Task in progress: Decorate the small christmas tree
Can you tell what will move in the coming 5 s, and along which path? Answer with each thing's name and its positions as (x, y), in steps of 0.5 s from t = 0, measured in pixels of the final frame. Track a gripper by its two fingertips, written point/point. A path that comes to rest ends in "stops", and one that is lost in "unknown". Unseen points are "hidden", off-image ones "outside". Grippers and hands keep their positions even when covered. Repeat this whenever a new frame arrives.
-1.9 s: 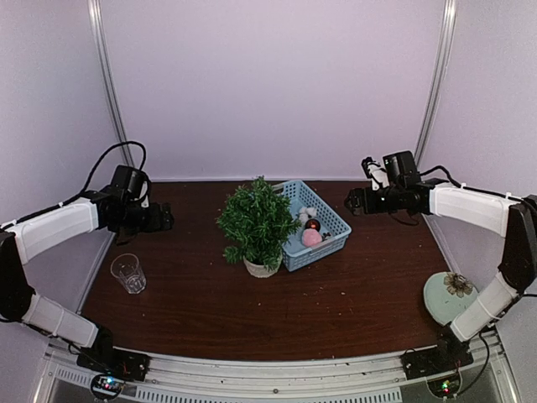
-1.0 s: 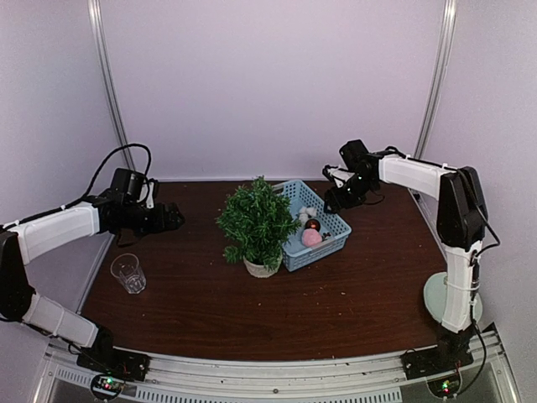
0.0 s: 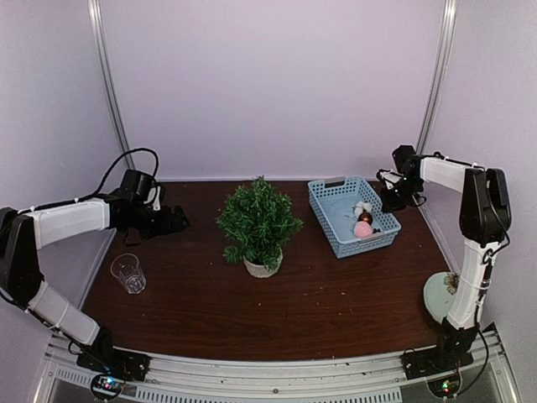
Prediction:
light blue plastic basket: (352, 216) (366, 214) stops
thin wire string lights: (352, 217) (364, 214) (366, 213) (366, 213) (366, 213) (366, 213) (367, 211) (369, 178) (382, 148) (370, 140) (353, 142)
robot's left gripper: (163, 231)/(189, 224) (167, 227)/(193, 220) (171, 225)/(196, 218) (173, 221)/(197, 214) (172, 216)/(196, 209) (172, 216)/(196, 208) (171, 216)/(196, 208) (165, 205)/(190, 198) (164, 192)/(190, 187) (188, 169)/(212, 176) (241, 168)/(258, 187)
robot's right gripper: (385, 210)/(385, 210) (396, 203)/(404, 202) (380, 188)/(392, 183) (379, 192)/(379, 192) (382, 165)/(387, 162) (370, 189)/(383, 179) (370, 184)/(370, 184) (384, 128)/(384, 128) (391, 78)/(391, 78) (384, 47)/(384, 47) (363, 79)/(363, 79)

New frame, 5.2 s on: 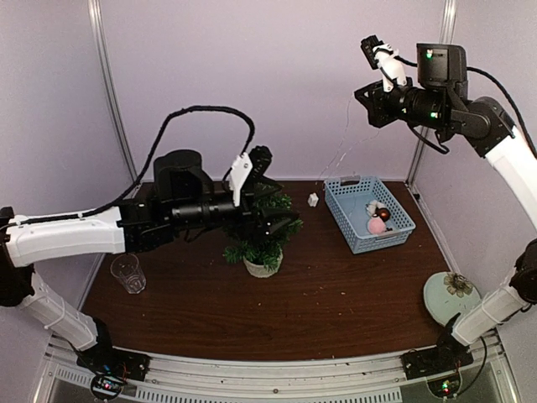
thin wire string lights: (338, 157) (359, 168) (352, 180) (356, 187) (339, 243) (331, 274) (321, 277) (313, 281) (308, 281) (307, 286) (306, 290)
robot's left gripper: (282, 186)/(297, 213) (325, 216)/(336, 247) (335, 199)/(341, 227) (342, 215)/(342, 216) (325, 213)/(325, 214) (307, 221)/(307, 222) (281, 220)/(282, 221) (269, 218)/(269, 219) (248, 224)/(259, 238) (244, 219)/(254, 242) (256, 244)/(257, 245)
robot's right gripper: (357, 95)/(357, 95) (361, 110)/(361, 110) (364, 113)/(364, 113) (366, 116)/(366, 116) (352, 182)/(374, 175) (355, 200)/(375, 186) (317, 238)/(322, 227) (304, 240)/(304, 240) (296, 227)/(296, 227) (293, 242)/(293, 242) (291, 245)/(291, 245)

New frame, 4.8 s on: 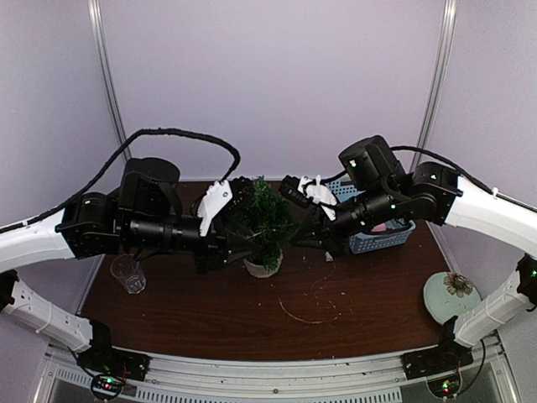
thin wire string lights: (306, 290) (297, 288) (272, 282) (262, 279) (251, 263) (250, 244) (274, 236) (291, 230) (304, 225) (316, 220) (319, 215)
robot's left gripper: (254, 237)/(259, 249) (248, 235)/(248, 236) (217, 207)/(218, 208) (213, 201)/(213, 201) (198, 192)/(198, 192) (179, 189)/(179, 188) (190, 189)/(190, 189) (205, 195)/(206, 195) (227, 207)/(227, 207) (233, 205)/(235, 205) (208, 195)/(231, 193)
robot's right gripper: (291, 243)/(291, 243) (289, 259)/(298, 234) (299, 297)/(311, 267) (289, 322)/(294, 288) (287, 314)/(287, 314) (307, 271)/(307, 271) (328, 252)/(328, 252) (341, 234)/(341, 234) (358, 223)/(358, 223) (376, 206)/(376, 206) (369, 198)/(369, 198)

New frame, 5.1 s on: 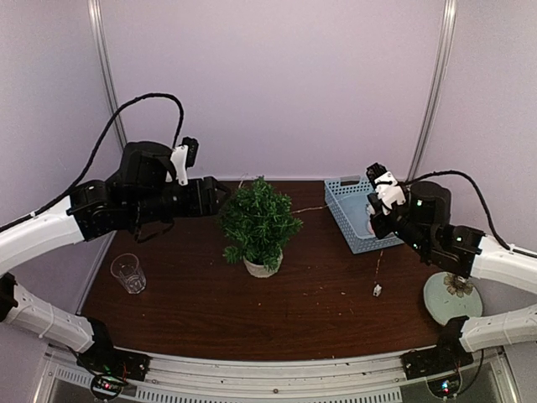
thin wire string lights: (319, 215) (311, 216) (310, 217) (310, 219) (304, 222) (300, 227) (299, 224) (299, 232) (307, 242) (305, 232) (296, 223)
robot's left gripper: (206, 194)/(229, 192) (218, 192)/(236, 197) (228, 185)/(243, 189) (243, 180)/(244, 180) (219, 196)/(220, 196) (217, 234)/(217, 234) (224, 224)/(224, 224) (219, 222)/(220, 222) (227, 235)/(227, 235) (231, 231)/(232, 231) (232, 231)/(232, 231)
robot's right gripper: (369, 197)/(369, 197) (362, 199)/(362, 199) (356, 207)/(356, 207) (353, 212)/(353, 212) (351, 221)/(351, 221) (358, 225)/(358, 225) (370, 202)/(370, 202) (363, 218)/(363, 218) (369, 223)/(369, 223) (359, 191)/(359, 191) (329, 170)/(329, 170)

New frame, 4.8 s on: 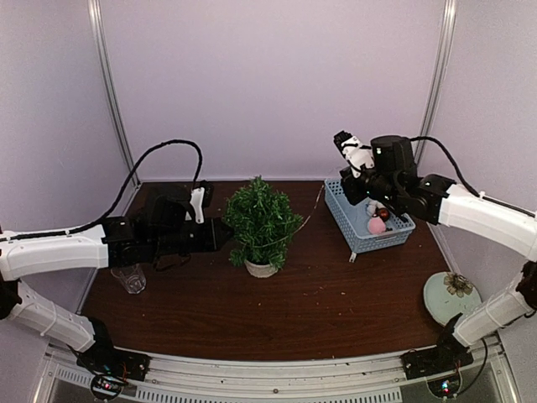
thin wire string lights: (298, 224) (292, 222) (280, 223) (275, 227) stops
robot's left gripper: (232, 231)/(232, 231) (232, 231)/(232, 231) (230, 232)/(234, 231) (192, 202)/(209, 200) (201, 197)/(214, 197) (243, 193)/(248, 197) (269, 194)/(271, 199) (266, 199)/(266, 199) (256, 187)/(261, 197) (273, 188)/(276, 195) (259, 196)/(259, 196)
robot's right gripper: (342, 173)/(342, 173) (317, 157)/(317, 157) (286, 162)/(286, 162) (277, 171)/(277, 171) (268, 162)/(268, 162) (259, 162)/(259, 162) (254, 166)/(254, 166) (254, 166)/(254, 166) (254, 165)/(254, 165) (251, 168)/(251, 168) (255, 174)/(255, 174)

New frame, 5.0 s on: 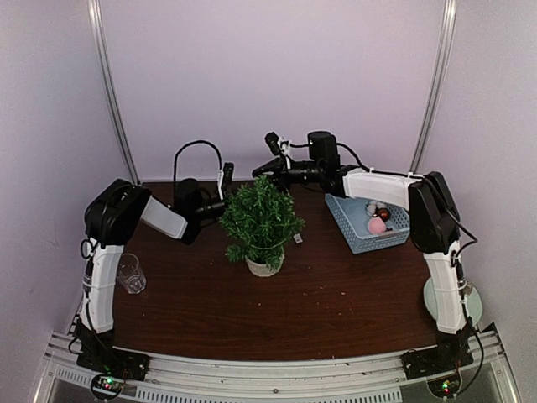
thin wire string lights: (272, 228) (267, 221) (263, 219) (259, 220) stops
robot's left gripper: (259, 196)/(259, 196) (249, 184)/(249, 184) (241, 196)/(241, 196) (222, 202)/(222, 202) (226, 209)/(227, 209) (231, 196)/(231, 196) (235, 192)/(236, 192) (235, 192)/(236, 193) (198, 210)/(215, 219) (210, 233)/(225, 241) (223, 234)/(233, 240)
robot's right gripper: (255, 174)/(255, 174) (259, 174)/(263, 166) (264, 174)/(270, 164) (272, 164)/(280, 153) (273, 167)/(278, 159) (268, 168)/(272, 160) (252, 172)/(256, 163) (255, 171)/(255, 171) stops

